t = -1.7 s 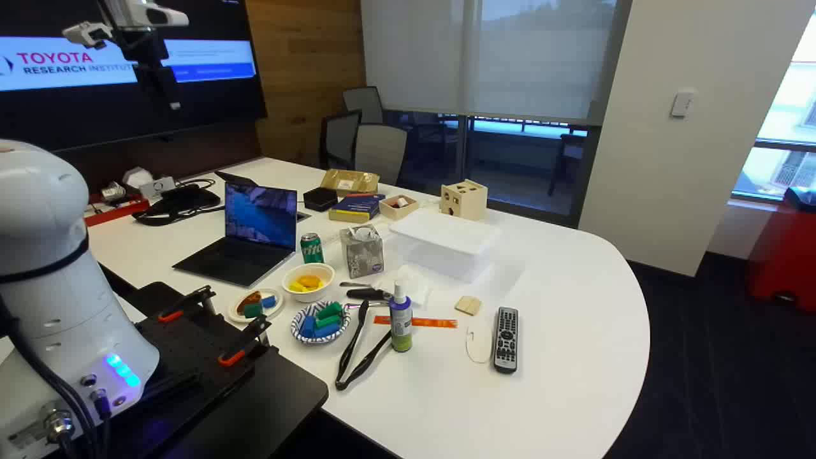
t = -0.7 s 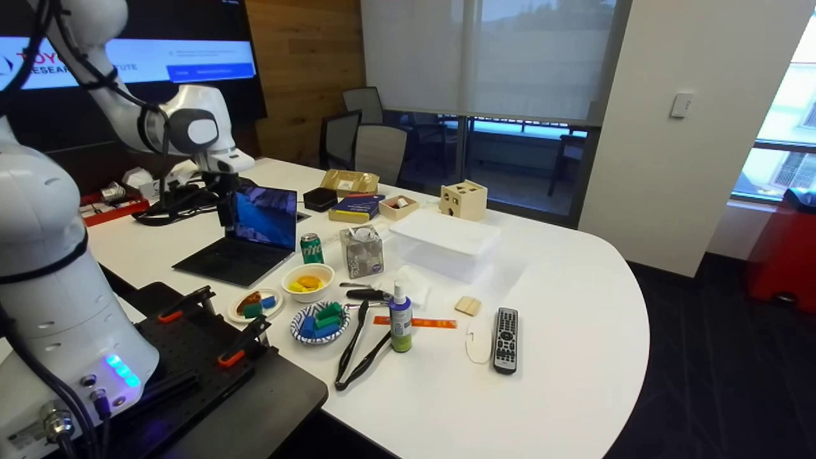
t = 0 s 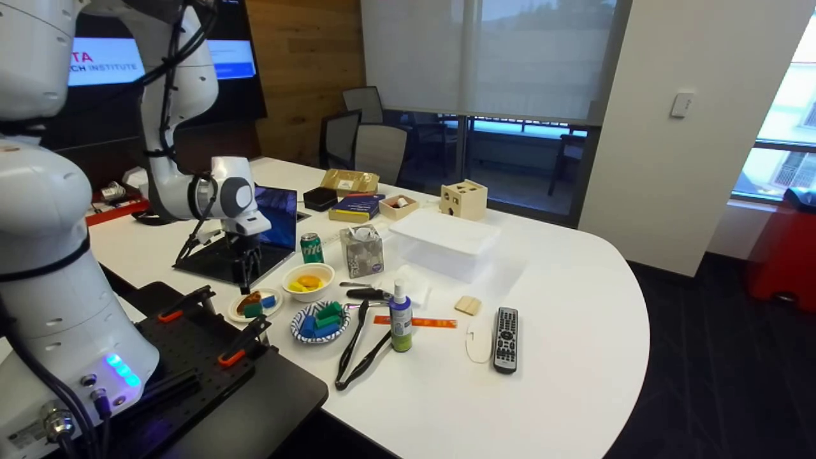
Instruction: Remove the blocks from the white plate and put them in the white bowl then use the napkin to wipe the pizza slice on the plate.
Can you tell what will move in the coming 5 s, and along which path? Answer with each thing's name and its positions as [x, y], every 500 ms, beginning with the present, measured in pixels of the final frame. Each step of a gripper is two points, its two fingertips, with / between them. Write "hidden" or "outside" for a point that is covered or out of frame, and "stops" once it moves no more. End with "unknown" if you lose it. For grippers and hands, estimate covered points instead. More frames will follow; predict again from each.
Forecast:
green block: [252, 310] [252, 310] [253, 307] [262, 295] [277, 275] [291, 262] [303, 274] [311, 282] stops
gripper: [248, 292]/[256, 276] [242, 313]/[254, 297] [246, 313]/[252, 304] [246, 310]/[252, 302] [255, 282]/[260, 273] [288, 267]/[291, 259] [288, 269]/[294, 254] [269, 275]/[276, 259] [256, 290]/[265, 273] [266, 298]/[272, 281] [262, 303]/[268, 287]

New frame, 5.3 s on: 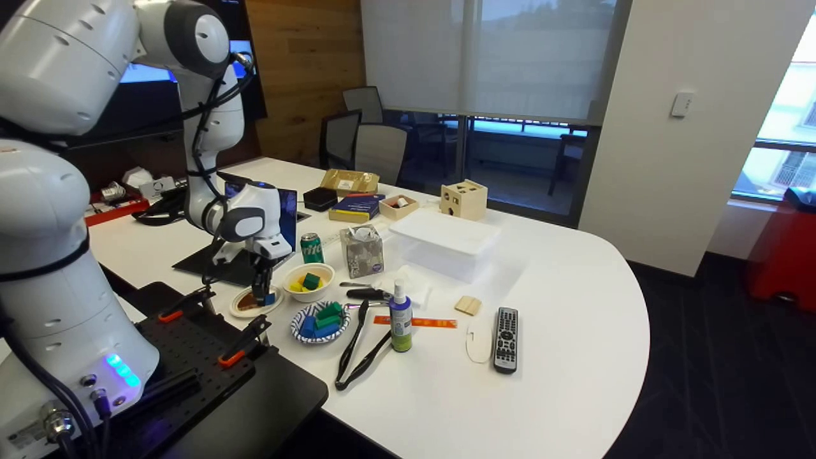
blue block: [269, 298] [270, 296] [276, 272] [287, 267] [300, 271] [306, 273] stops
gripper: [263, 304]/[267, 294] [266, 301]/[268, 295] [268, 277]/[269, 271] [291, 266]/[292, 260] [297, 274]/[299, 266] [303, 273]/[308, 256] [335, 266]/[343, 248] [361, 271]/[370, 253] [370, 282]/[380, 266] [367, 285]/[381, 271] [365, 286]/[382, 274]

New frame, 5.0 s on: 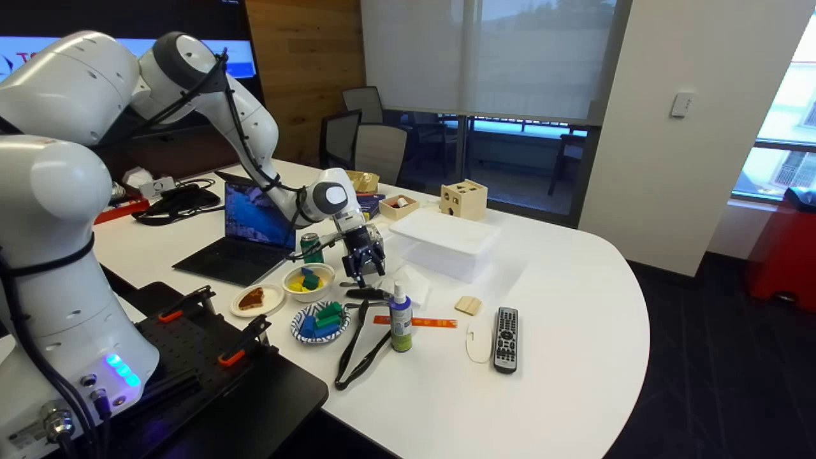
white napkin: [403, 286] [404, 284] [403, 284] [402, 284] [379, 282] [351, 269] [311, 258] [271, 258] [256, 268] [241, 278] [237, 286]
gripper: [365, 286]/[382, 274] [372, 284]/[381, 278] [374, 284]/[374, 284] [374, 285]/[374, 284] [367, 266]/[367, 266] [332, 237]/[332, 237] [287, 221]/[287, 221] [230, 222]/[230, 222] [212, 240]/[212, 240] [209, 247]/[209, 247] [215, 251]/[215, 251]

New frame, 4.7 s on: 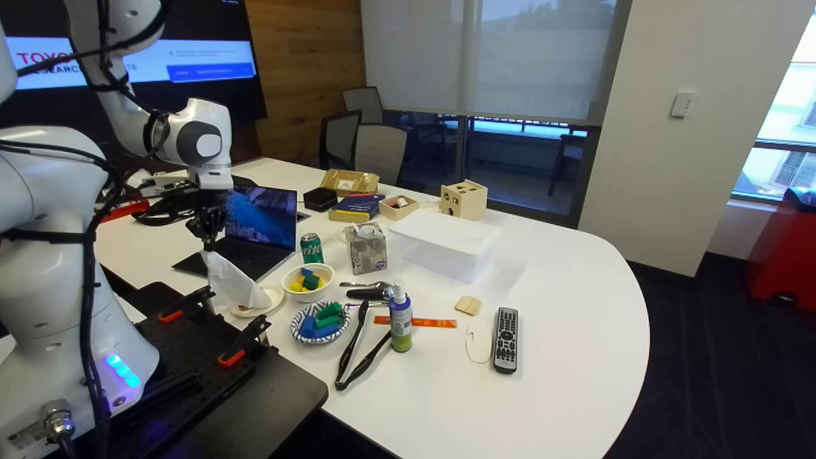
white napkin: [235, 283] [238, 288] [246, 291] [253, 294] [253, 293] [256, 292] [260, 292] stops
gripper: [211, 249]/[211, 249] [219, 256]/[219, 255] [230, 266]/[230, 266] [237, 276]/[237, 276] [236, 294]/[236, 294] [226, 277]/[226, 276] [238, 287]/[238, 287] [238, 295]/[239, 295] [242, 296]/[242, 296] [238, 288]/[238, 288] [243, 296]/[243, 295]

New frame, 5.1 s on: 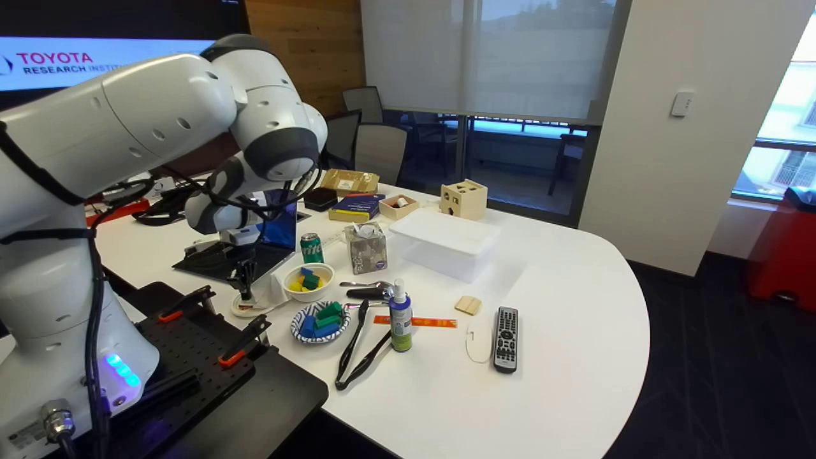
white napkin: [263, 295] [264, 293] [265, 288] [265, 291] [267, 287] [275, 272] [305, 261] [327, 261] [344, 264] [365, 270] [386, 277]
gripper: [244, 298]/[245, 298] [248, 299]/[248, 299] [252, 278]/[252, 278] [249, 291]/[249, 291] [252, 276]/[252, 276] [282, 239]/[282, 239] [324, 220]/[325, 220] [345, 222]/[345, 222] [373, 234]/[373, 234] [401, 243]/[402, 243] [402, 248]/[403, 246]

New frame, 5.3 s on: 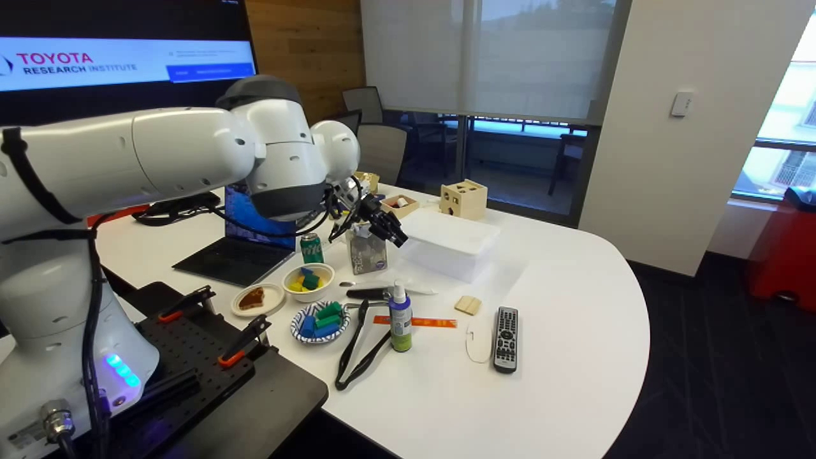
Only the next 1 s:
gripper: [399, 245]/[403, 240] [366, 230]/[377, 225] [359, 239]/[361, 232]

